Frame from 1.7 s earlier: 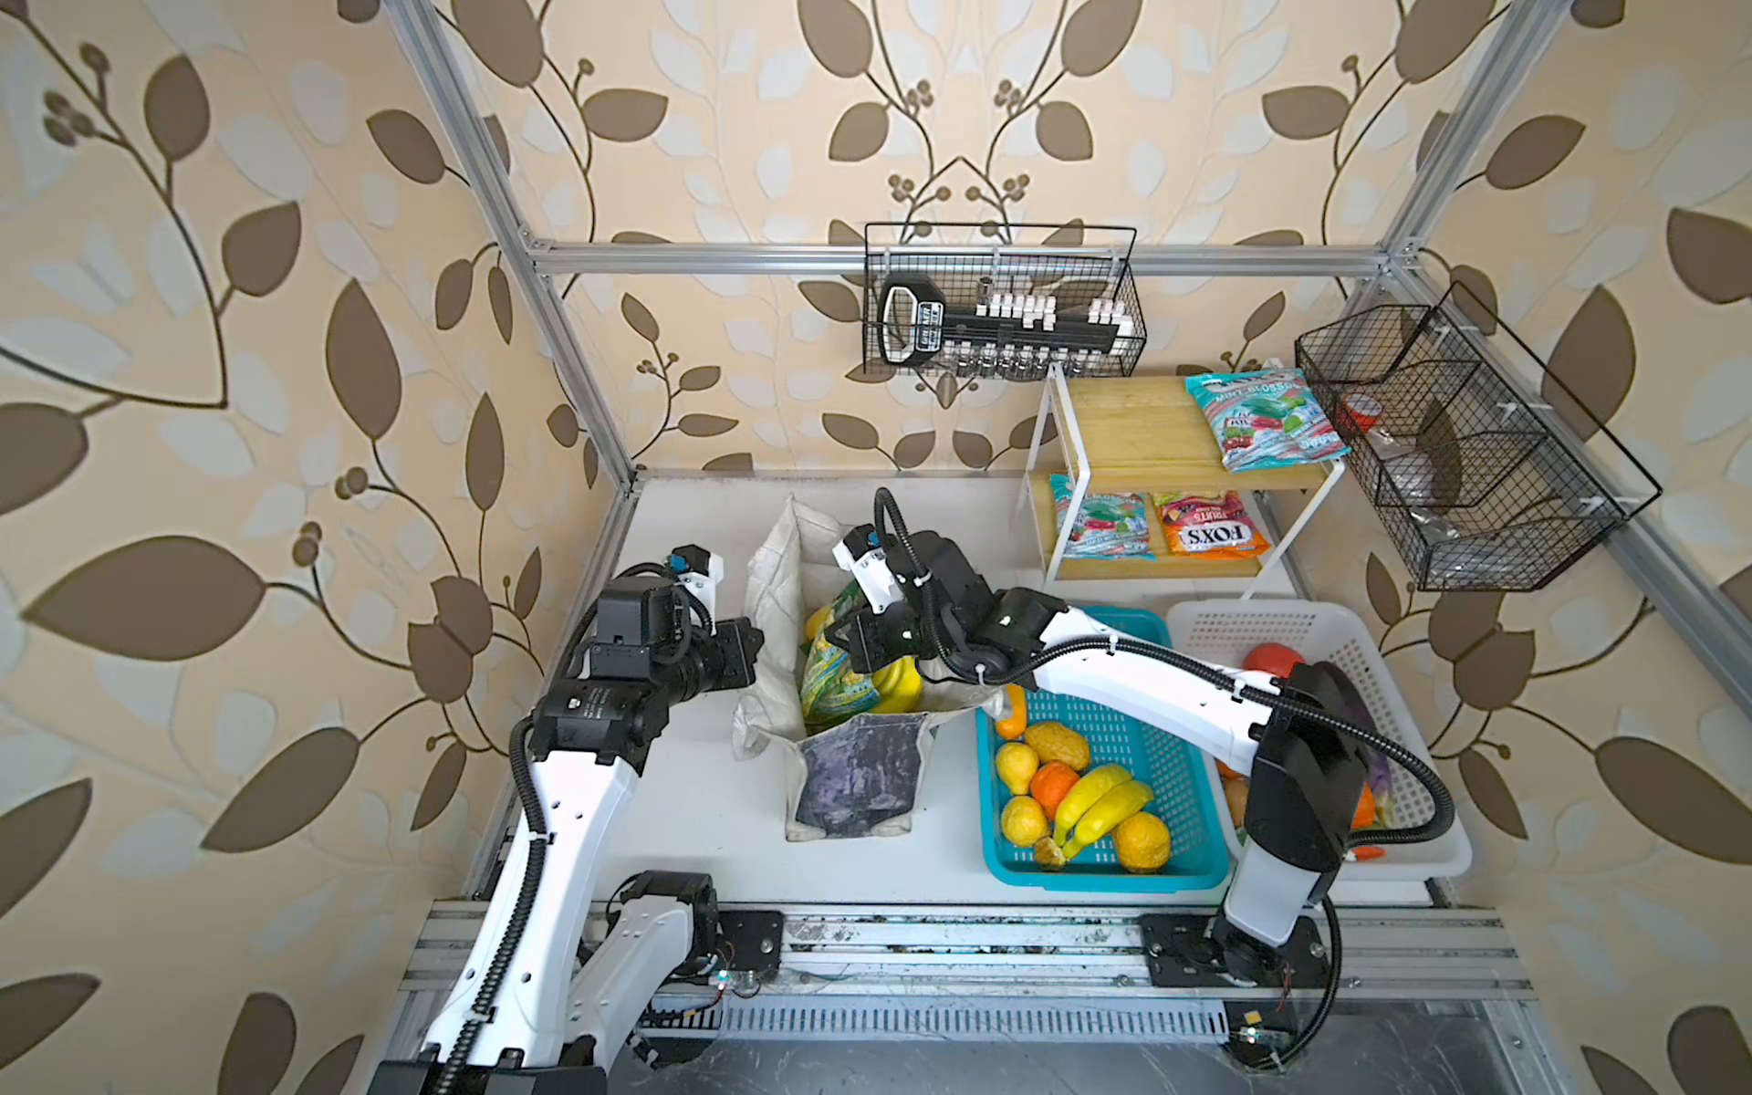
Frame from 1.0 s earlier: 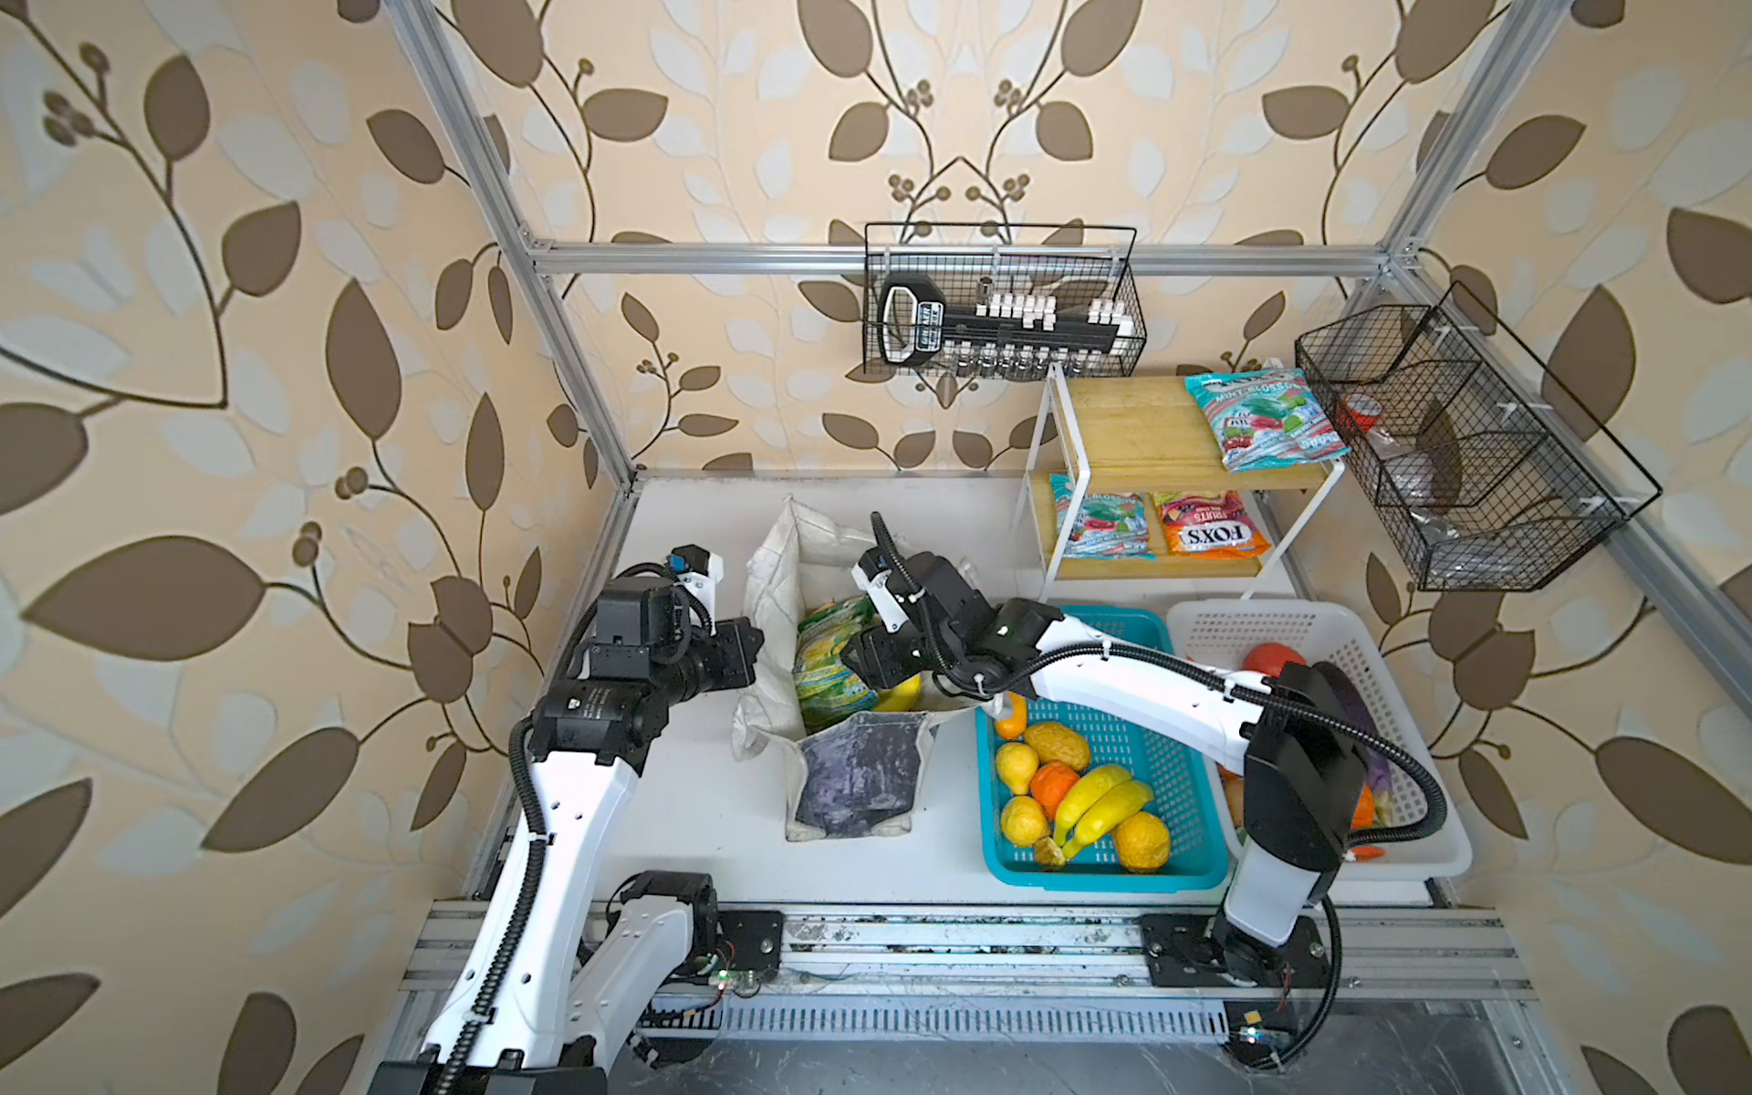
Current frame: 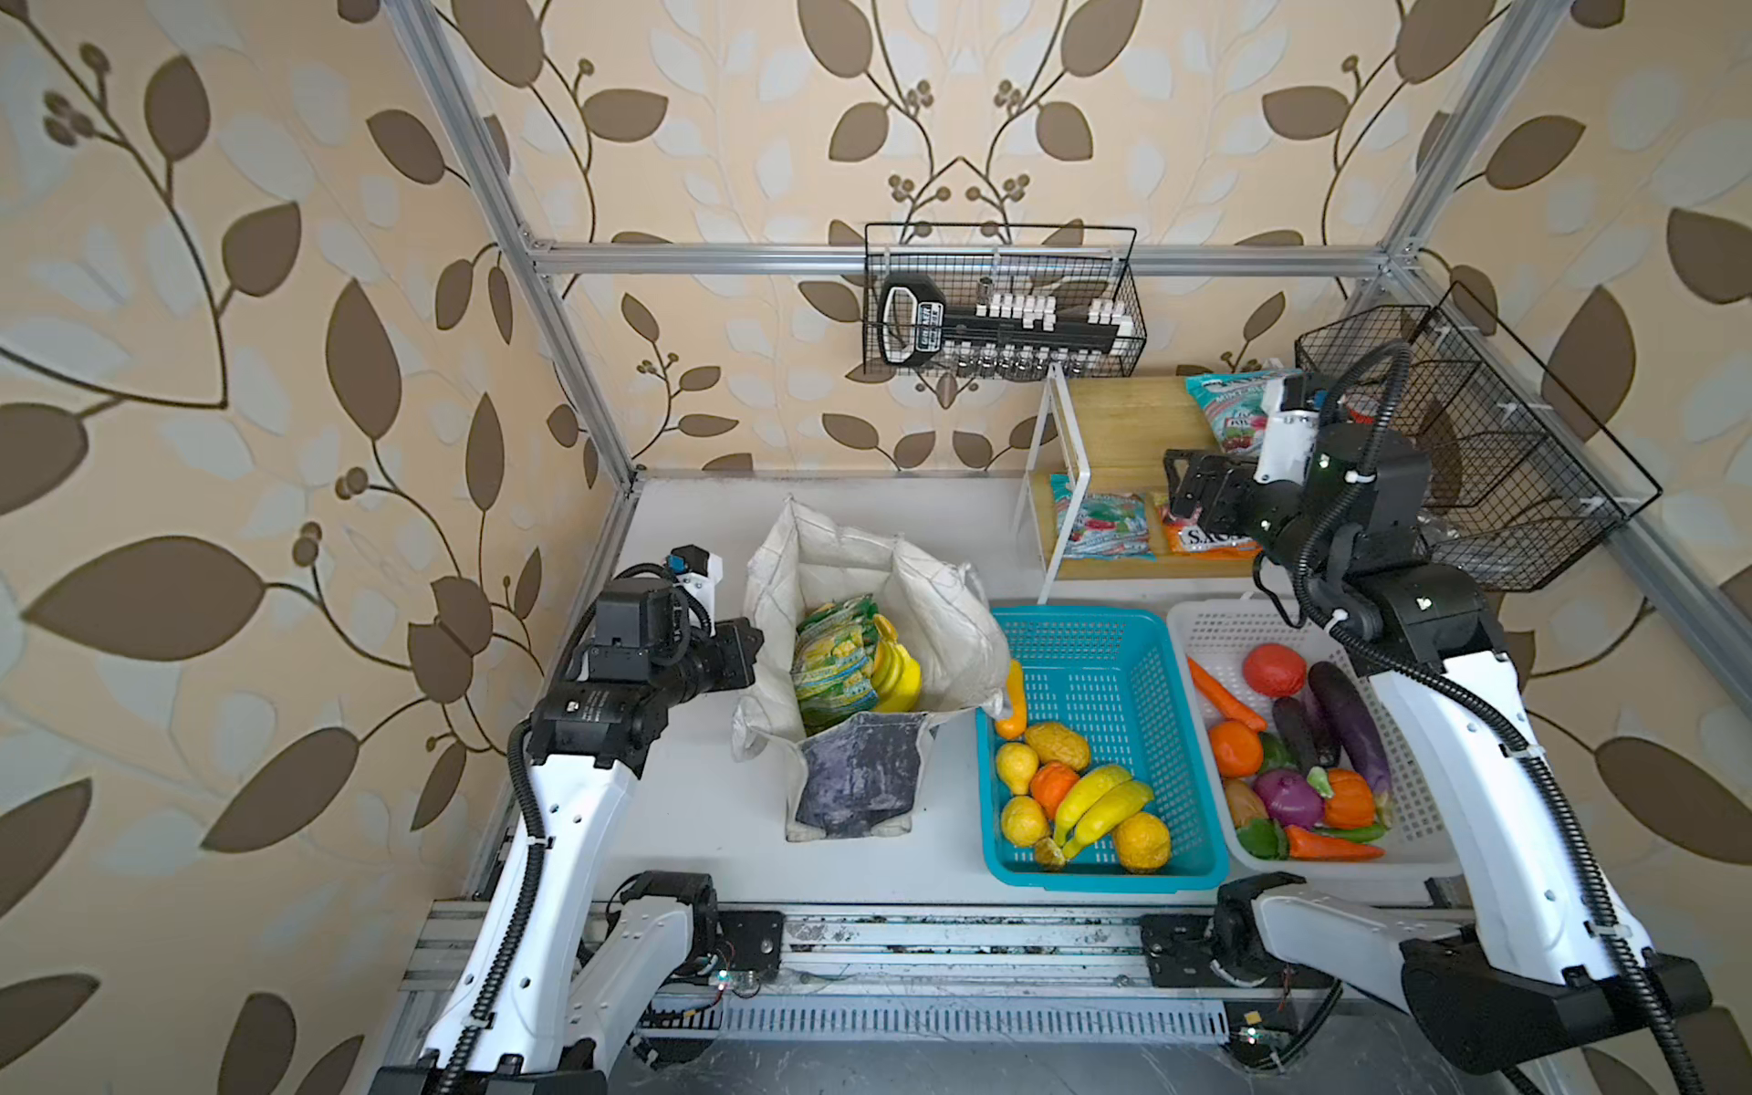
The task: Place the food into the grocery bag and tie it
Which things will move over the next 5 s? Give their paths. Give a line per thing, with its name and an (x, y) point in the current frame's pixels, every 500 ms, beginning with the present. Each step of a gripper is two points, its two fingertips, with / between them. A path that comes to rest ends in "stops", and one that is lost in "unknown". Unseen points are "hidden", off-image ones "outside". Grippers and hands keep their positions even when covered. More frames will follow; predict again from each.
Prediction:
teal candy packet: (1262, 419) (1262, 419) (1262, 419) (1260, 414) (1248, 411) (1238, 415) (1229, 416) (1229, 416) (1229, 419) (1228, 426) (1227, 434)
robot's right gripper: (1167, 456)/(1243, 465) (1237, 423)/(1307, 443) (1226, 416)/(1286, 433) (1218, 421)/(1277, 438) (1156, 426)/(1205, 439) (1199, 412)/(1267, 434) (1234, 447)/(1289, 479) (1236, 453)/(1261, 470) (1250, 457)/(1252, 458) (1256, 435)/(1258, 436) (1267, 410)/(1269, 411)

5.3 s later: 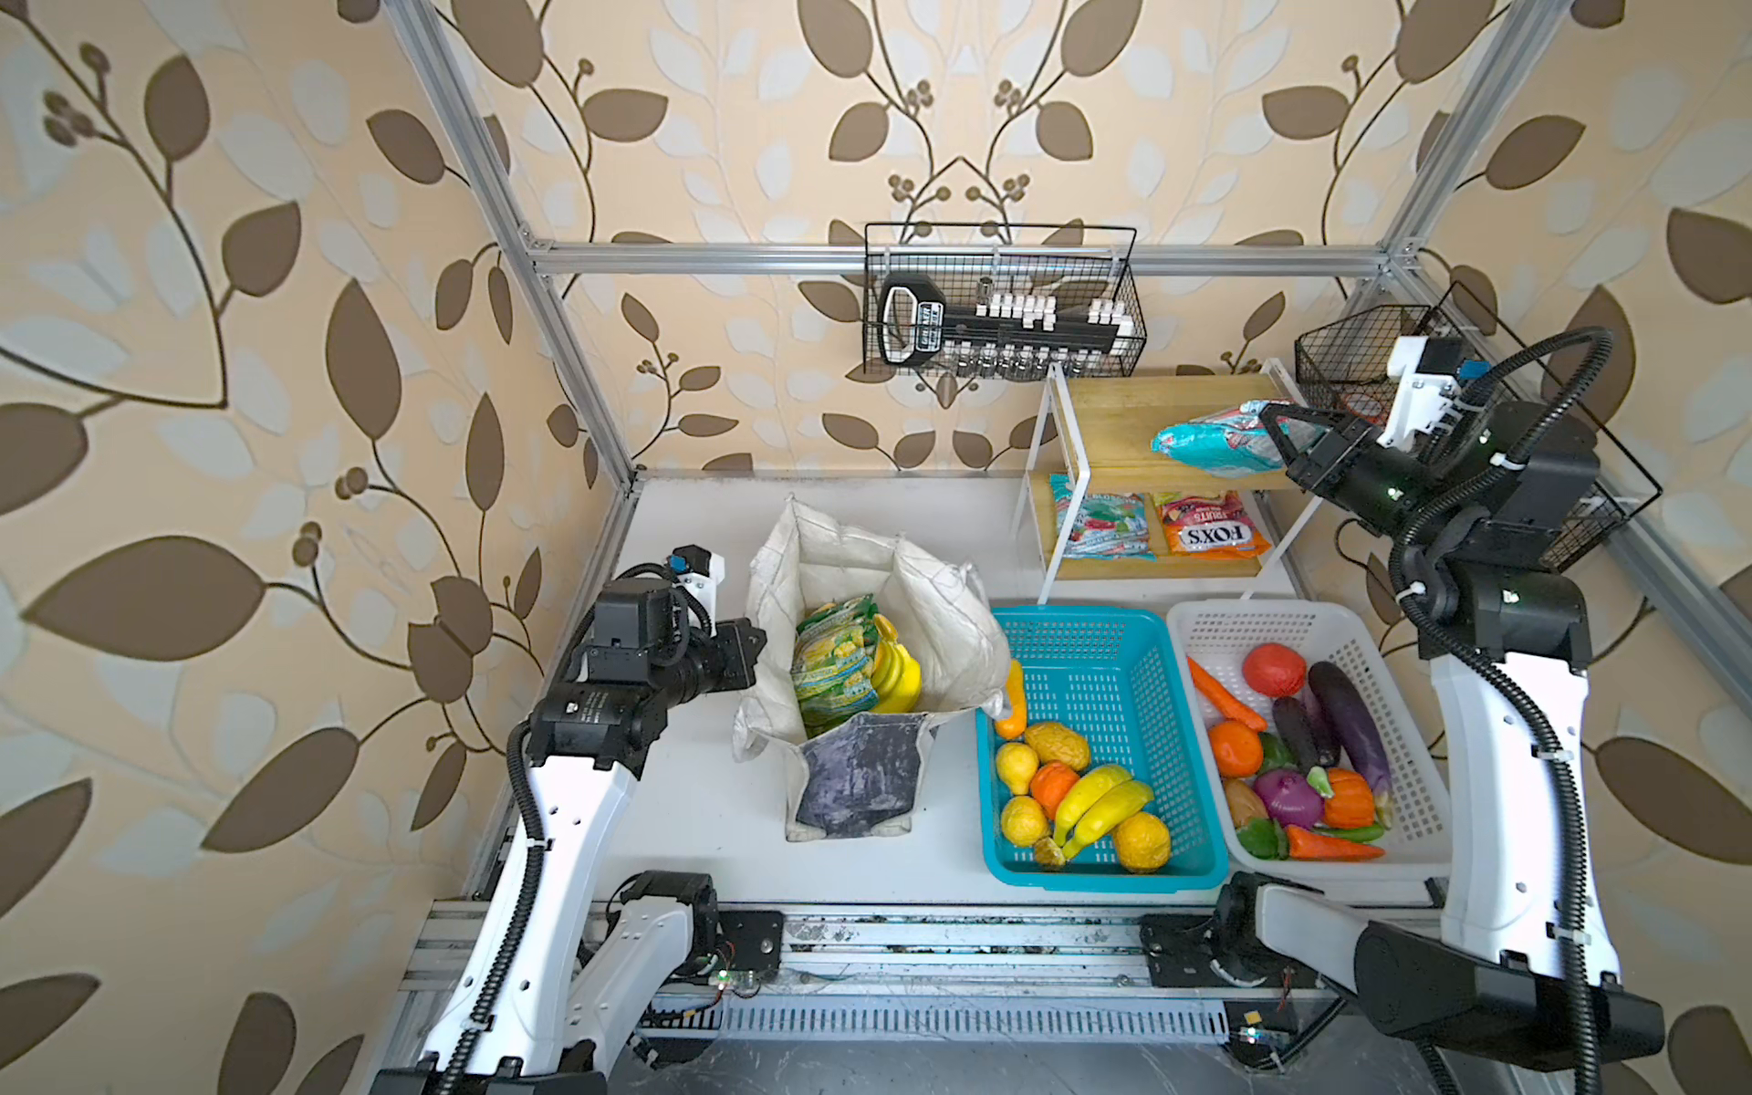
teal candy packet: (1226, 438) (1105, 499) (984, 559) (877, 612) (826, 634) stops
robot's right gripper: (1266, 409)/(1268, 410) (1232, 402)/(1233, 403) (1067, 472)/(1068, 472) (870, 588)/(872, 587) (815, 612)/(817, 611) (845, 632)/(847, 631) (847, 646)/(878, 632) (908, 613)/(975, 587) (1031, 615)/(1103, 600) (1152, 633)/(1224, 652) (1229, 655)/(1300, 691)

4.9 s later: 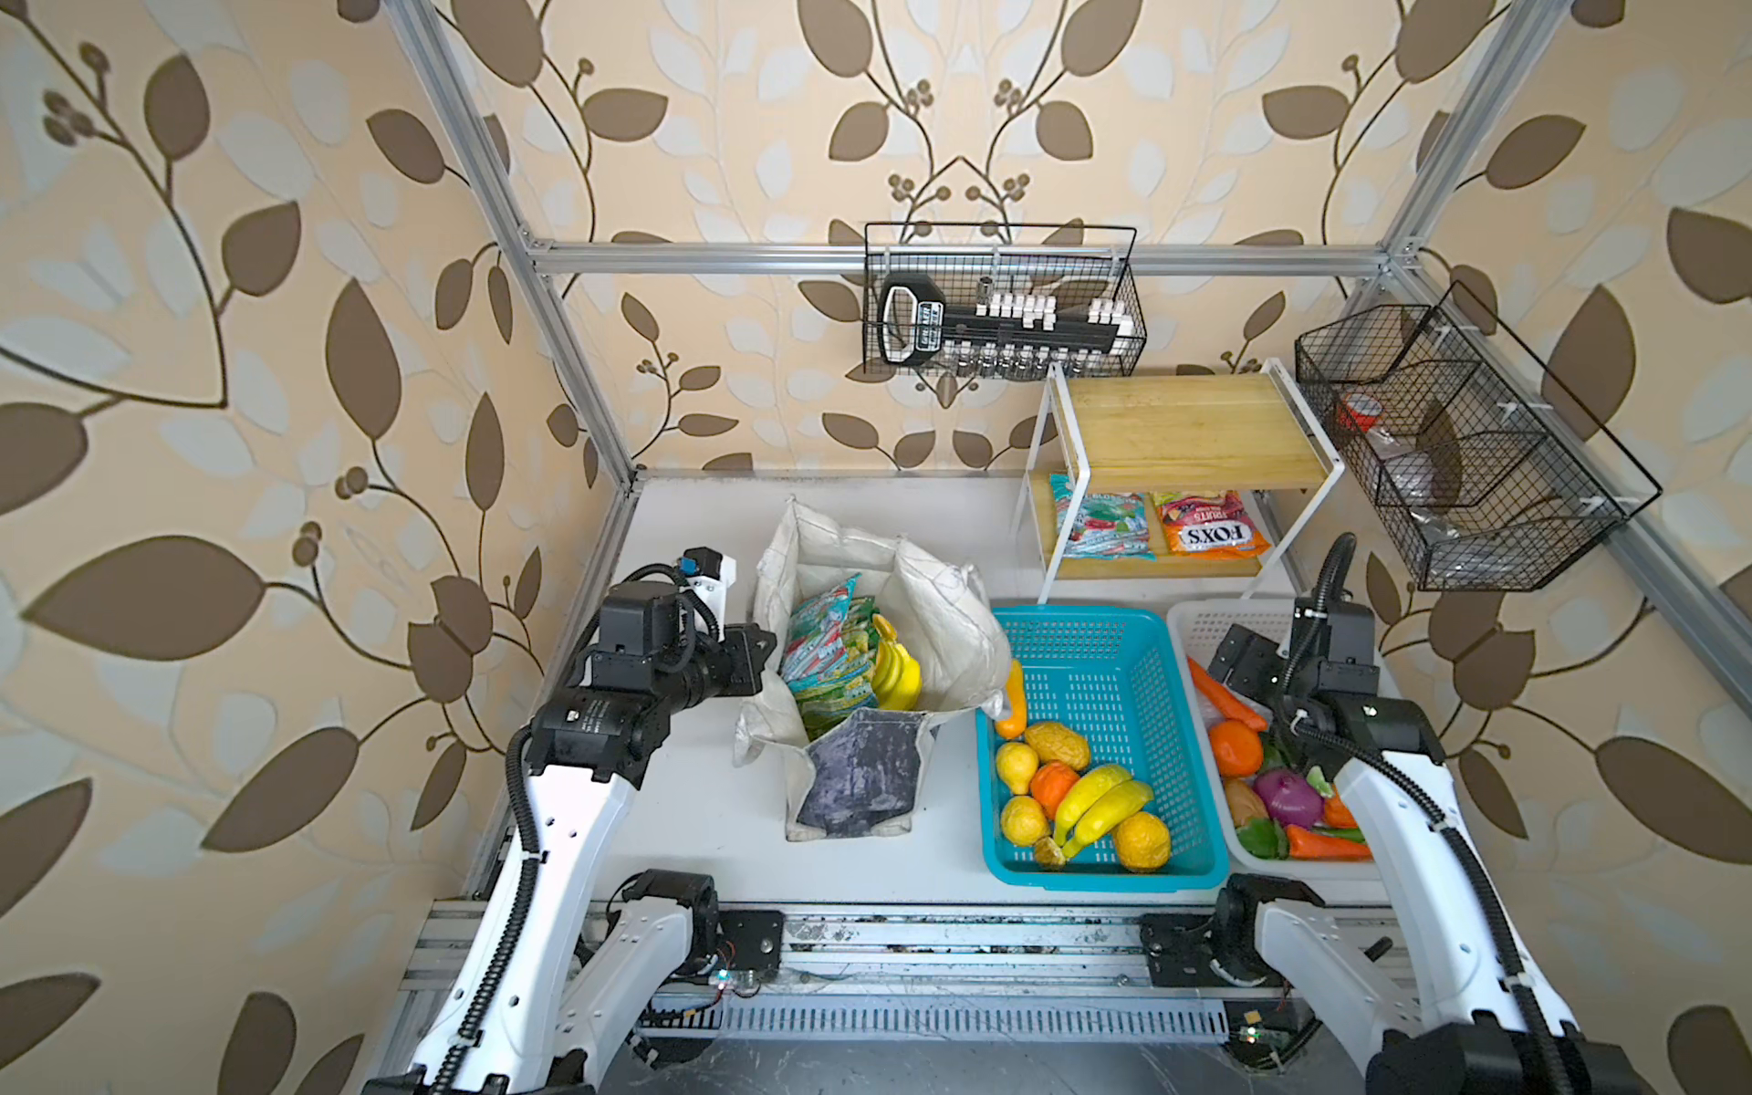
robot's right gripper: (1222, 649)/(1294, 684) (1240, 667)/(1306, 703) (1213, 704)/(1276, 742) (1212, 715)/(1265, 751) (1216, 713)/(1254, 739) (1229, 695)/(1263, 721) (1232, 673)/(1262, 698) (1210, 691)/(1252, 718) (1205, 715)/(1249, 746) (1217, 711)/(1242, 731) (1196, 705)/(1240, 739)

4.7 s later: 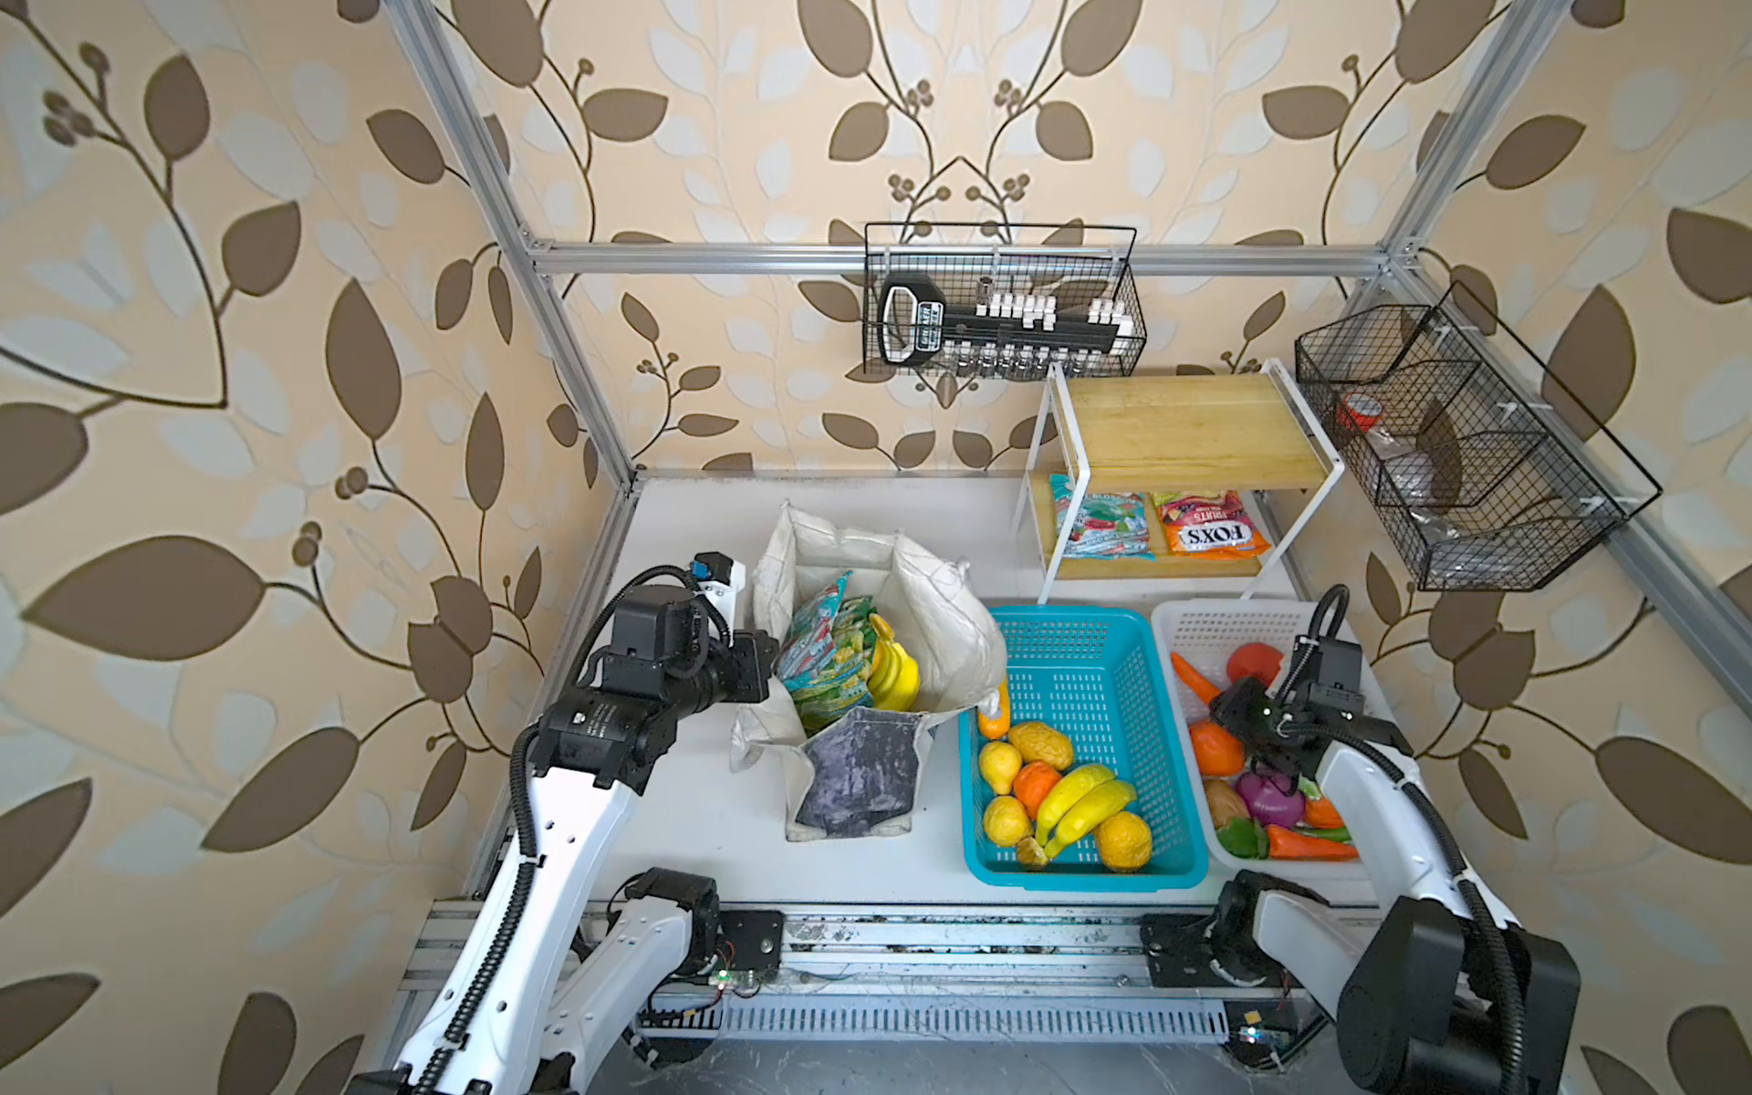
small orange pumpkin: (1218, 747) (1215, 743) (1215, 734) (1227, 708) (1205, 672) (1072, 632) (905, 635) (854, 665) (846, 680) (828, 701) (821, 705)
robot's right gripper: (1212, 703)/(1243, 729) (1196, 706)/(1238, 740) (1196, 706)/(1226, 736) (1211, 689)/(1238, 720) (1221, 634)/(1247, 661) (1054, 590)/(1085, 602) (851, 598)/(888, 599) (826, 647)/(863, 642) (816, 654)/(869, 645) (875, 598)/(948, 581) (1081, 618)/(1161, 615)

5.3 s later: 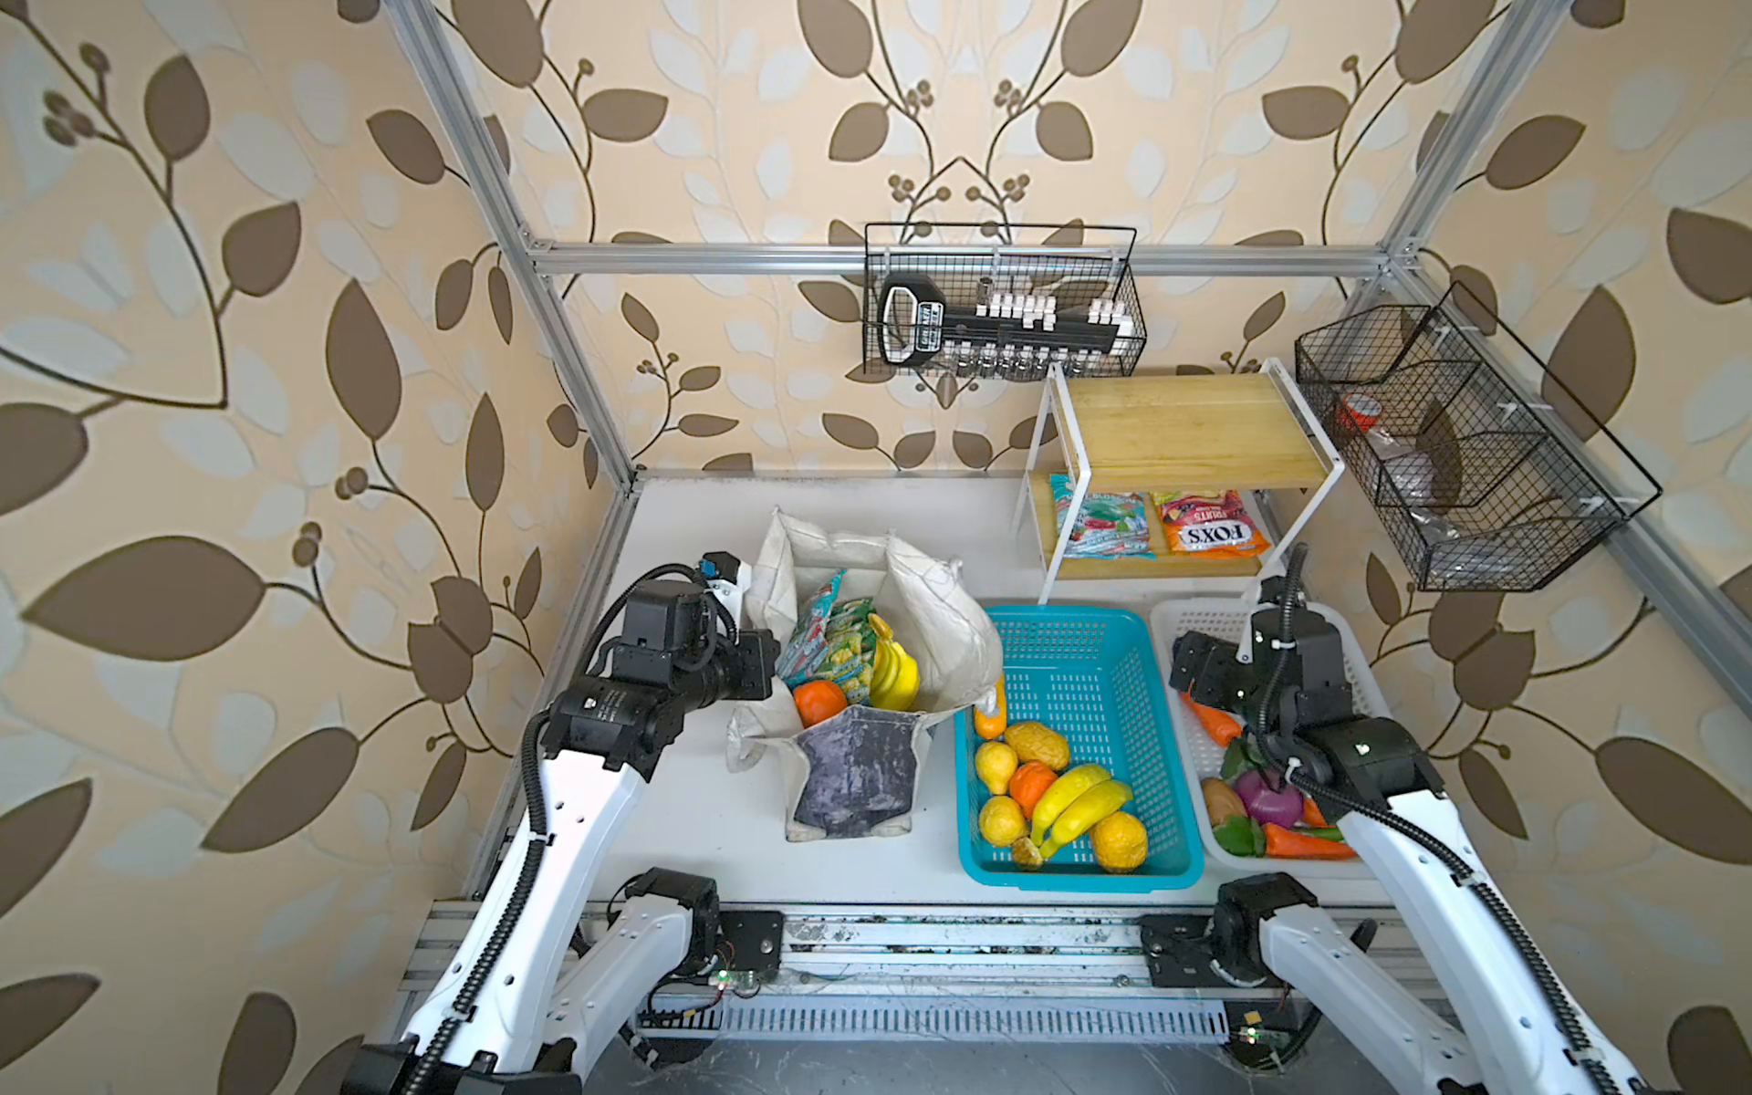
robot's right gripper: (1176, 646)/(1247, 666) (1207, 668)/(1284, 701) (1229, 697)/(1295, 728) (1232, 701)/(1293, 732) (1237, 699)/(1292, 729) (1240, 708)/(1284, 732) (1244, 686)/(1271, 702) (1237, 683)/(1290, 715) (1251, 691)/(1293, 714) (1244, 720)/(1289, 743) (1239, 739)/(1263, 752)

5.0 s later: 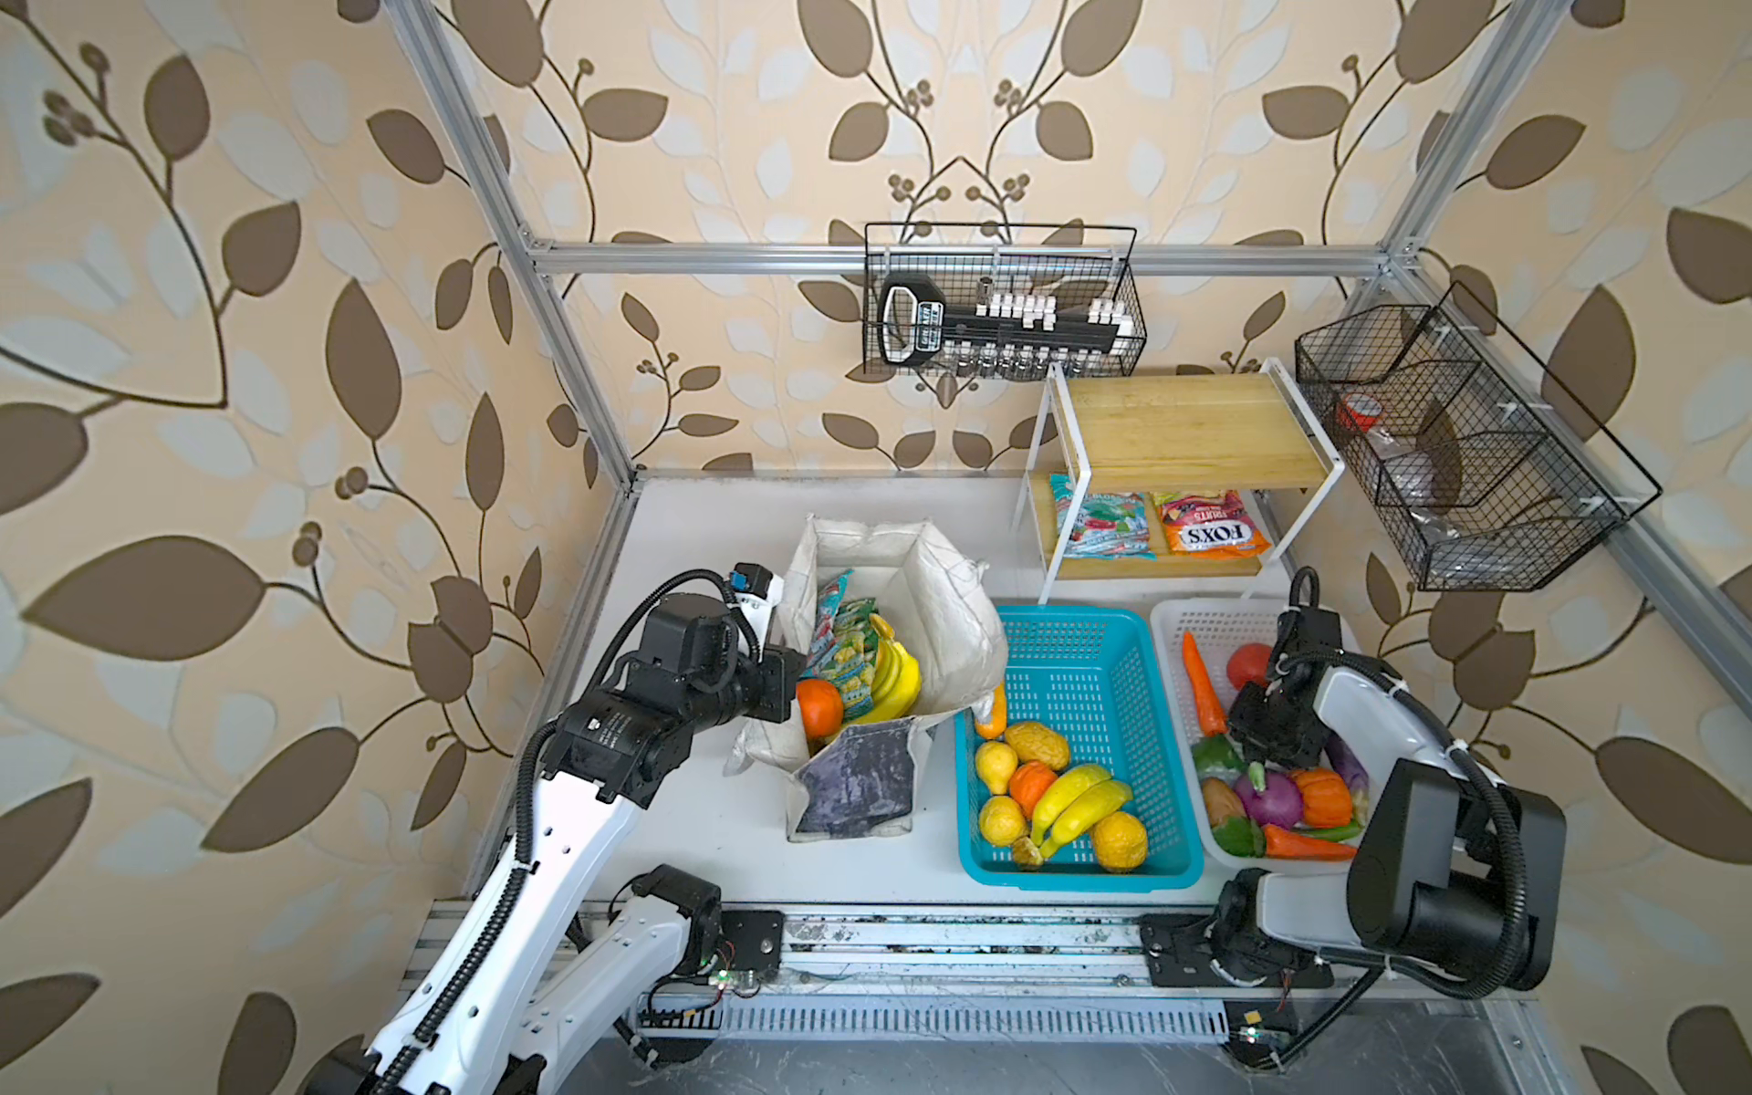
dark eggplant: (1251, 728) (1222, 695) (1193, 662) (1164, 630) (977, 597) (858, 597) (839, 624) (828, 636) stops
robot's left gripper: (810, 660)/(810, 660) (809, 659)/(809, 659) (809, 659)/(809, 659) (808, 654)/(808, 654) (802, 646)/(802, 646) (804, 634)/(804, 634) (797, 621)/(797, 621) (776, 610)/(776, 610) (746, 611)/(746, 611) stops
robot's right gripper: (1239, 739)/(1263, 752) (1236, 714)/(1257, 728) (1218, 661)/(1238, 673) (1140, 627)/(1159, 632) (961, 587)/(980, 587) (838, 617)/(857, 614) (830, 642)/(855, 637) (806, 634)/(868, 619) (850, 602)/(910, 577) (985, 637)/(1028, 621) (999, 673)/(1021, 672)

